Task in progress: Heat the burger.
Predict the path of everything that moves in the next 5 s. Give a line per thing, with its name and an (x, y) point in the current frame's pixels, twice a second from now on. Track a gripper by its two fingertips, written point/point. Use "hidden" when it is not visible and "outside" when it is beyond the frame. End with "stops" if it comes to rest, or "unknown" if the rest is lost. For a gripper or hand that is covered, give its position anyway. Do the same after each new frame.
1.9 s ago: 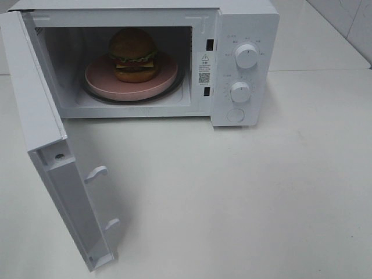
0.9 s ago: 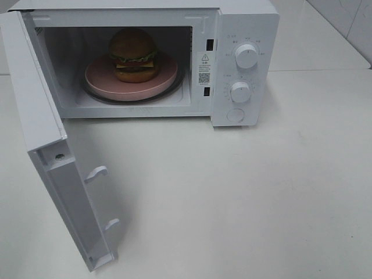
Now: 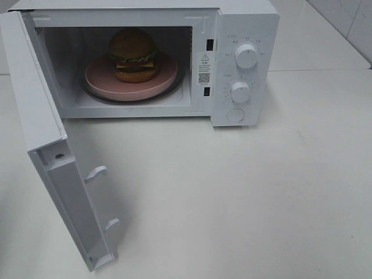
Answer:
white microwave door: (53, 137) (53, 137) (53, 137) (72, 124) (91, 111) (110, 99) (114, 88) (118, 78) (120, 71) stops
left gripper: outside outside outside outside outside (98, 83)/(101, 87) (122, 71)/(126, 74) (147, 59)/(152, 60) (166, 69)/(171, 71) (178, 114)/(182, 117) (189, 160)/(194, 163)

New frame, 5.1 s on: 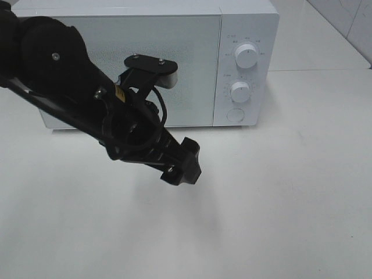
left gripper: (191, 169)/(196, 173) (129, 183)/(133, 186) (29, 146)/(33, 149) outside outside outside outside outside outside outside outside

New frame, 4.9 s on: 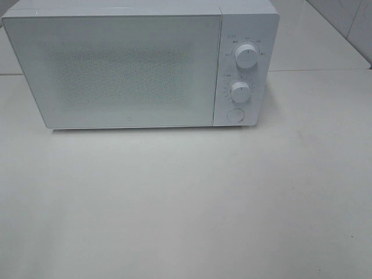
right gripper: outside outside outside outside (337, 60)/(371, 62) (308, 81)/(358, 79) (277, 89)/(328, 91) (246, 95)/(299, 95) (234, 93)/(286, 93) (226, 90)/(276, 90) (221, 87)/(269, 87)

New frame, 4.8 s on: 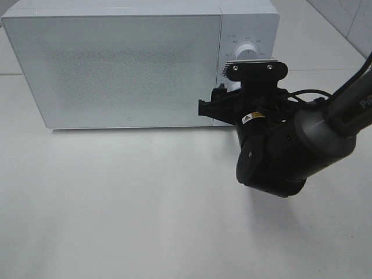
right gripper: (221, 88)/(270, 88) (221, 86)/(269, 86) (220, 89)/(267, 89) (219, 91)/(266, 91) (226, 90)/(257, 90) (231, 90)/(250, 91) (234, 86)/(246, 95) (238, 83)/(242, 100) (242, 83)/(238, 101) stops

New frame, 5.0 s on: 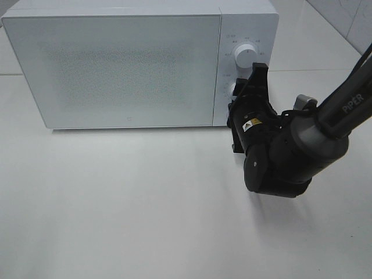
right gripper: (240, 83)/(239, 102) (231, 83)/(242, 103) (222, 83)/(245, 104) (220, 88)/(249, 102) (251, 116)/(268, 97) (313, 149)/(329, 123) (369, 153)/(371, 134) outside outside outside outside

